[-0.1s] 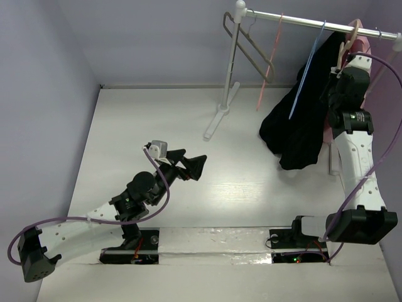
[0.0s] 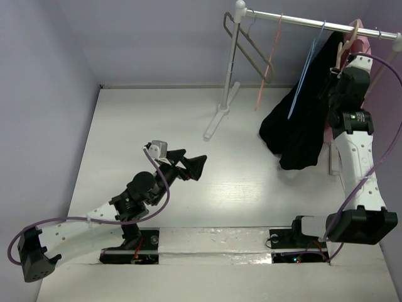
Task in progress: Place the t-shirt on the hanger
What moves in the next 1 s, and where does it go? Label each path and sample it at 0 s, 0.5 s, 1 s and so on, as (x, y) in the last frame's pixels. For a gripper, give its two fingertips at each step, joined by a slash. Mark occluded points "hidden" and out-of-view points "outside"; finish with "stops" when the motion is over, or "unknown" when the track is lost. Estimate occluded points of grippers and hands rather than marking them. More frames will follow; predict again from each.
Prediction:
robot's right gripper: (329, 87)/(339, 90) (332, 92)/(359, 105) (316, 144)/(341, 143)

